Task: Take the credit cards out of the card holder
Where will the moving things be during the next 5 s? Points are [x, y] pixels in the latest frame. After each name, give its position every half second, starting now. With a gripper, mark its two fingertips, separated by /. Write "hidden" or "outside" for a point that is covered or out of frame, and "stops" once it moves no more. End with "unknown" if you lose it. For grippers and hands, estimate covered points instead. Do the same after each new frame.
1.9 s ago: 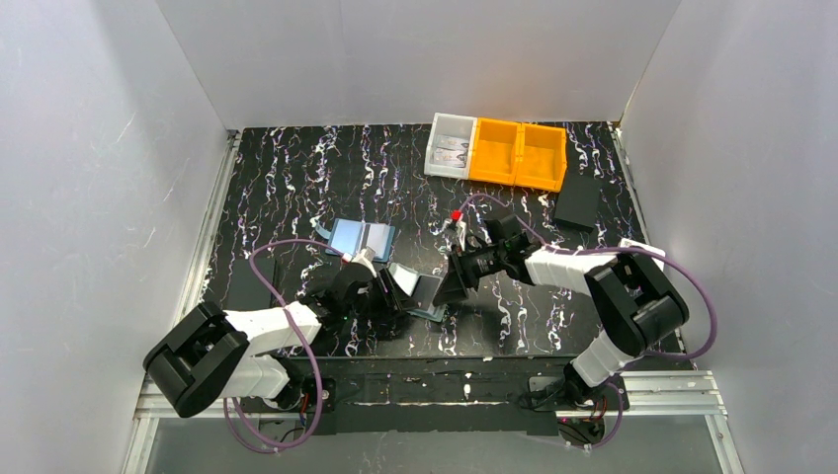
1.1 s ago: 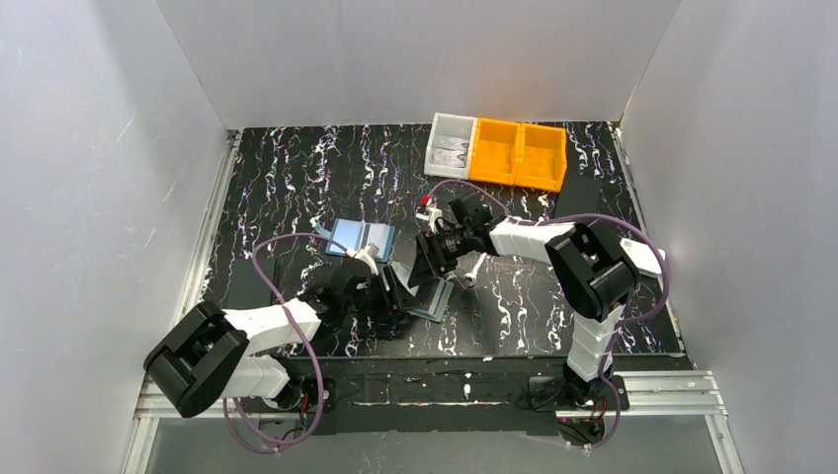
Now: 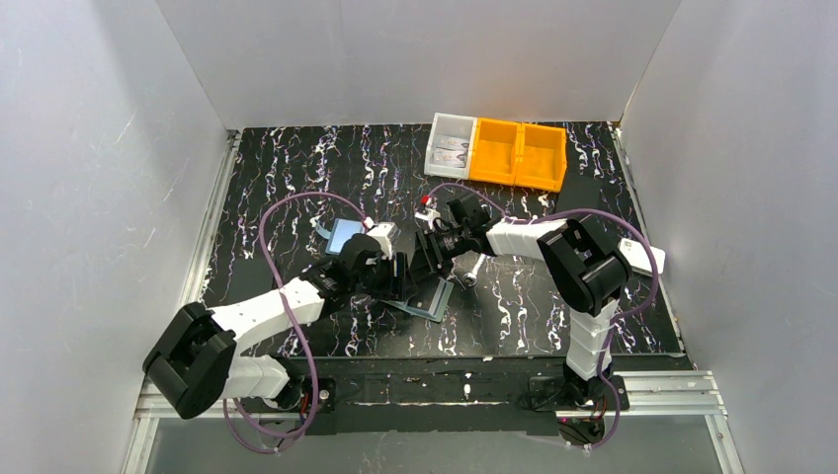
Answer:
green card holder: [420, 292] [420, 292] [423, 292] [421, 292] [421, 285] [423, 277] [426, 271] stops
black credit card: [431, 296] [431, 296] [433, 295] [434, 295] [435, 287] [438, 278] [441, 271] stops
robot's left gripper: [399, 287]/[416, 290] [408, 287]/[417, 288] [408, 288]/[410, 289] [409, 295]/[411, 295] [417, 283]/[418, 283] [418, 280]/[419, 280] [422, 275]/[422, 275] [424, 272]/[424, 272] [422, 272]/[423, 272] [420, 275]/[423, 273] [414, 274]/[415, 273]
robot's right gripper: [404, 282]/[414, 283] [405, 279]/[414, 280] [413, 281]/[423, 280] [436, 290]/[441, 283] [436, 277]/[440, 274] stops

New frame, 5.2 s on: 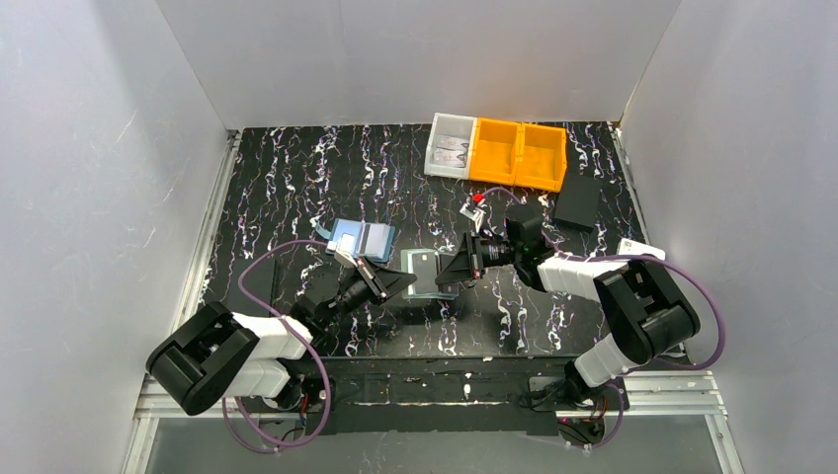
green card holder: [429, 274] [429, 278] [437, 286] stops
robot's left gripper: [414, 275]/[415, 275] [411, 280]/[412, 279] [404, 286]/[405, 286] [402, 288]/[403, 288] [405, 290]/[406, 289] [415, 288]/[420, 284] [419, 289]/[424, 285] [416, 287]/[421, 283] [416, 281]/[421, 278] [418, 289]/[424, 284] [425, 285]/[426, 284]
robot's right gripper: [436, 279]/[436, 279] [436, 282]/[436, 282] [440, 292]/[440, 292] [440, 295]/[440, 295] [442, 297]/[442, 297] [441, 290]/[441, 290] stops

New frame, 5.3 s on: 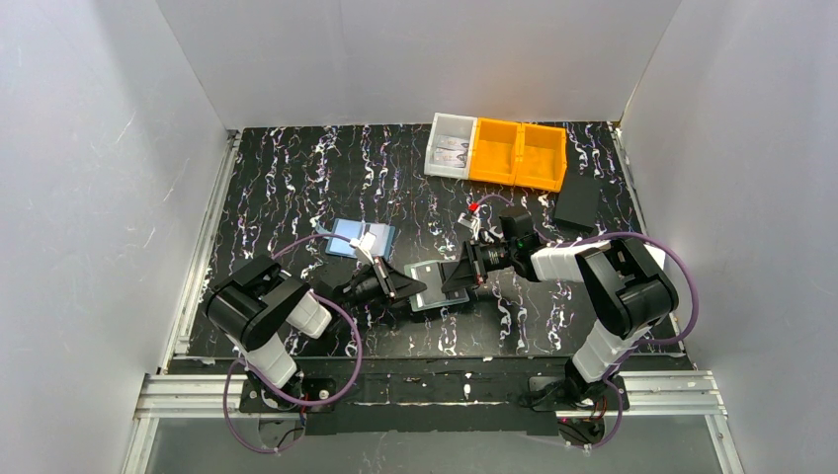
black credit card: [448, 279] [448, 279] [447, 279] [446, 279] [440, 282] [437, 283] [449, 266] [478, 227] [508, 188] [526, 160] [538, 159]
robot's left gripper: [425, 285]/[426, 285] [425, 286]/[425, 286] [423, 287]/[424, 287] [422, 290]/[423, 289] [414, 293]/[415, 292] [410, 295]/[411, 294] [399, 298]/[401, 296] [369, 279]/[381, 281] [370, 297]/[387, 295] stops
robot's right gripper: [442, 287]/[442, 287] [443, 288]/[443, 288] [443, 289]/[443, 289] [443, 290]/[443, 290] [446, 288]/[446, 288] [448, 290]/[448, 290] [451, 278]/[451, 278] [472, 237]/[472, 237] [516, 193]/[516, 193] [538, 160]/[538, 160] [549, 162]/[549, 162]

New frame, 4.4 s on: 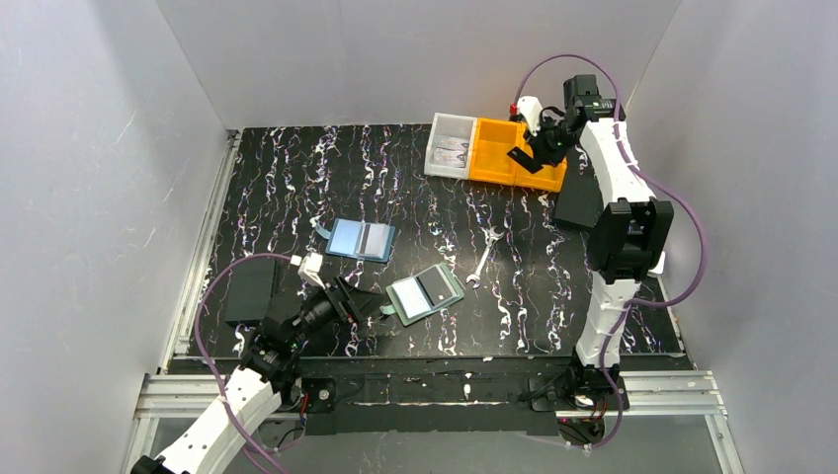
black credit card: [524, 160] [536, 159] [542, 158] [541, 158] [539, 162] [538, 166] stops
robot's left gripper: [371, 296]/[387, 296] [371, 297]/[388, 296] [371, 299]/[388, 298] [371, 300]/[388, 298] [371, 300]/[388, 298] [371, 301]/[388, 299] [376, 298]/[392, 294] [410, 307]/[430, 307] [417, 302]/[439, 298] [425, 291]/[437, 289] [425, 298]/[435, 296]
robot's right gripper: [535, 163]/[535, 163] [548, 162]/[548, 162] [553, 164]/[553, 164] [549, 165]/[549, 165] [547, 165]/[547, 165] [549, 139]/[556, 126] [535, 157]/[548, 140] [488, 253]/[492, 243] [456, 282]/[465, 276] [447, 274]/[453, 274] [444, 286]/[448, 285]

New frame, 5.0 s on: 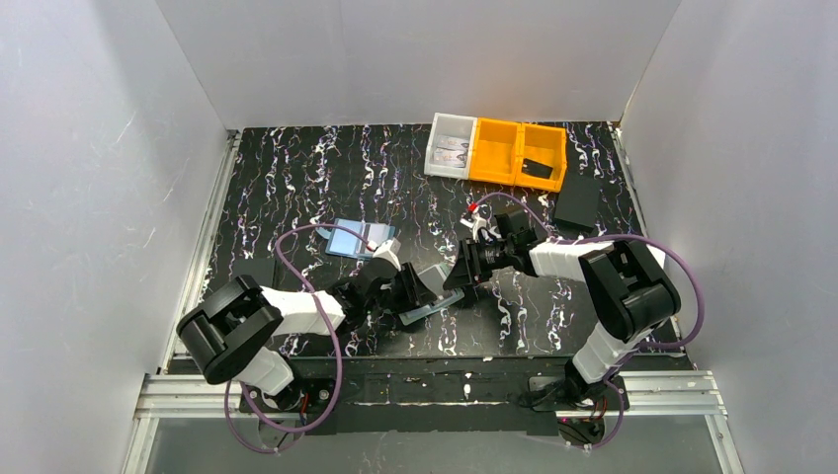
robot's left gripper: [425, 299]/[435, 296] [427, 300]/[435, 298] [426, 300]/[434, 298] [426, 301]/[434, 299] [418, 308]/[429, 305] [402, 310]/[416, 309] [402, 304]/[419, 303] [398, 302]/[416, 302] [393, 306]/[412, 305] [375, 311]/[397, 313] [375, 313]/[398, 316]
robot's right gripper: [444, 286]/[449, 285] [441, 287]/[448, 285] [441, 286]/[449, 283] [444, 288]/[451, 284] [472, 283]/[474, 272] [484, 278]/[485, 266] [484, 280]/[485, 268] [484, 284]/[484, 273] [490, 281]/[490, 270] [519, 271]/[521, 260] [519, 273]/[521, 262]

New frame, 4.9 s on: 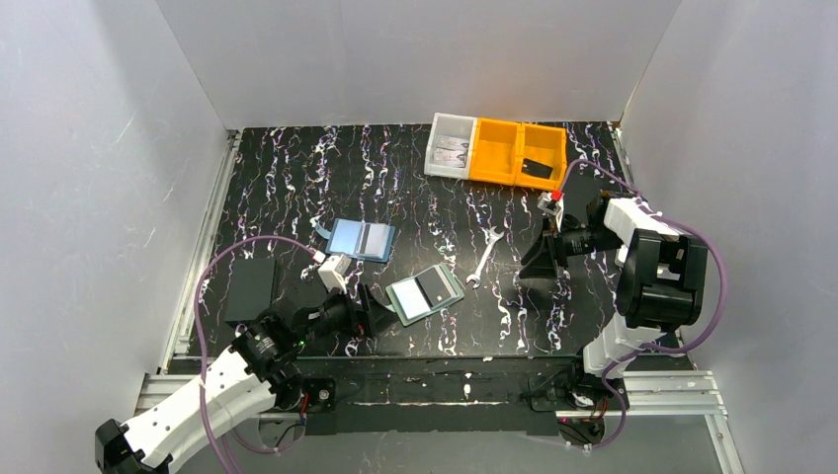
robot's left gripper: [375, 313]/[398, 316] [374, 311]/[397, 314] [371, 312]/[394, 315] [383, 304]/[404, 305] [405, 288]/[425, 285] [414, 283]/[426, 280] [418, 287]/[429, 284] stops
robot's right gripper: [519, 273]/[520, 262] [520, 275]/[522, 263] [518, 273]/[520, 261] [476, 291]/[479, 274] [435, 266]/[443, 258] [433, 268]/[439, 265] [435, 272]/[439, 269] stops

